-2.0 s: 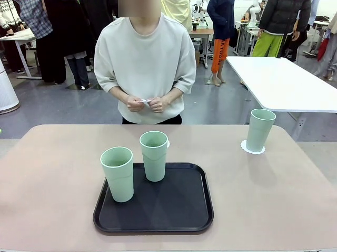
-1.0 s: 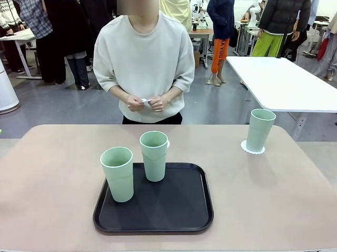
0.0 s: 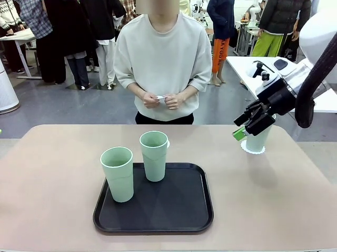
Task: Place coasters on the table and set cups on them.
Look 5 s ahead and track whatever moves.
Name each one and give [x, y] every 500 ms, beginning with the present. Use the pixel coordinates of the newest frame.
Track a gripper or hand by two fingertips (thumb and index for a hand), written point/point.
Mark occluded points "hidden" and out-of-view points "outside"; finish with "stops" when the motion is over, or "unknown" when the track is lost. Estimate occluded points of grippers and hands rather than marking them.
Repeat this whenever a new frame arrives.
robot's right gripper: [237, 124]/[236, 137] [237, 123]/[235, 135] [227, 128]/[226, 144] [200, 139]/[197, 155] [185, 141]/[183, 157] [185, 141]/[183, 157] [176, 144]/[177, 160] [174, 146]/[175, 161] [166, 151]/[167, 166] [163, 152]/[164, 167] [161, 155]/[162, 169]

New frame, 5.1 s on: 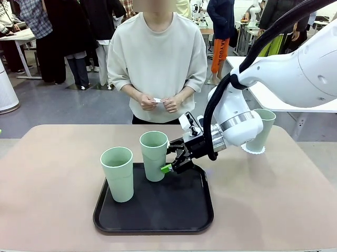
light green cup: [154, 155] [154, 155] [154, 155] [152, 153] [150, 152] [150, 148] [148, 129] [144, 108] [150, 102] [154, 101] [158, 99]
robot's right gripper: [161, 155]/[162, 170] [157, 157]/[158, 171] [154, 158]/[155, 172] [151, 154]/[151, 167] [147, 159]/[147, 163] [150, 154]/[149, 167] [149, 128]/[147, 143] [144, 113]/[141, 128] [150, 106]/[147, 120] [161, 98]/[157, 106] [160, 100]/[157, 108]

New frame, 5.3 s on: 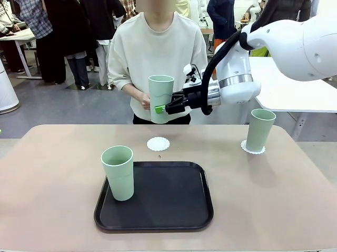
light green cup: [161, 99] [160, 105] [159, 112] [158, 118] [158, 122] [157, 125] [158, 126] stops
robot's right gripper: [159, 103]/[156, 110] [159, 111]/[157, 119] [154, 119]/[153, 127] [157, 121]/[156, 131] [157, 126]/[155, 136] [156, 126]/[155, 136] stops

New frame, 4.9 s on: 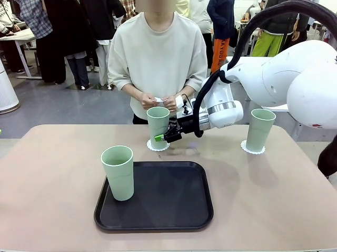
robot's right gripper: [156, 128]/[155, 139] [160, 131]/[159, 141] [173, 131]/[169, 141] [193, 127]/[188, 138] [205, 109]/[198, 123] [206, 105]/[199, 122] [207, 105]/[200, 122] [207, 105]/[200, 121] [246, 119]/[223, 127] [277, 115]/[258, 110] [296, 114]/[291, 104]

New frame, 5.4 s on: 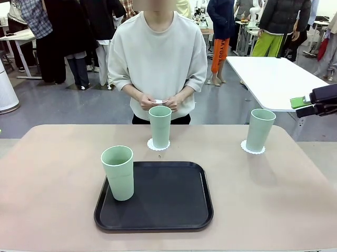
white scalloped coaster: [159, 102] [156, 104] [119, 119] [63, 143] [53, 152] stops
hand on the left: [156, 102]/[156, 105] [151, 104]/[152, 107] [115, 116]/[114, 118] [62, 137]/[54, 135] [50, 150]/[43, 144] [80, 129]/[76, 124] [157, 105]/[157, 114] [157, 105]/[156, 115] [156, 104]/[155, 115] [158, 106]/[158, 114] [171, 107]/[174, 114]
hand on the right: [163, 102]/[164, 105] [160, 103]/[163, 106] [158, 104]/[162, 106] [160, 104]/[164, 107] [163, 104]/[165, 107] [158, 103]/[162, 106] [156, 104]/[153, 110] [150, 106]/[149, 112] [147, 106]/[147, 113] [151, 102]/[151, 109] [152, 103]/[152, 108]
robot's left gripper: outside outside outside outside outside outside [17, 127]/[13, 130] [47, 149]/[52, 133] [59, 154]/[65, 135] [59, 158]/[67, 139] [69, 163]/[81, 144]
robot's right gripper: [298, 114]/[292, 104] [307, 144]/[307, 125] [332, 140]/outside outside stops

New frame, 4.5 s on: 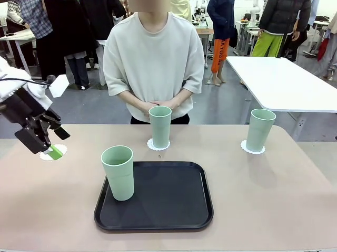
hand on the left: [158, 106]/[158, 114] [171, 107]/[174, 114] [182, 113]/[185, 119] [169, 120]/[172, 126] [150, 124]/[151, 130] [135, 127]/[134, 133] stops
hand on the right: [151, 102]/[151, 109] [152, 103]/[152, 108] [153, 107]/[155, 113] [168, 114]/[168, 121] [184, 121]/[184, 128] [196, 127]/[196, 133] stops
robot's left gripper: [59, 158]/[67, 139] [69, 163]/[81, 144] [85, 176]/[96, 157] [84, 174]/[95, 155] [83, 170]/[93, 150] [88, 180]/[98, 161] [98, 182]/[106, 162] [105, 183]/[113, 164] [109, 184]/[118, 165] [111, 187]/[120, 168] [117, 192]/[127, 172]

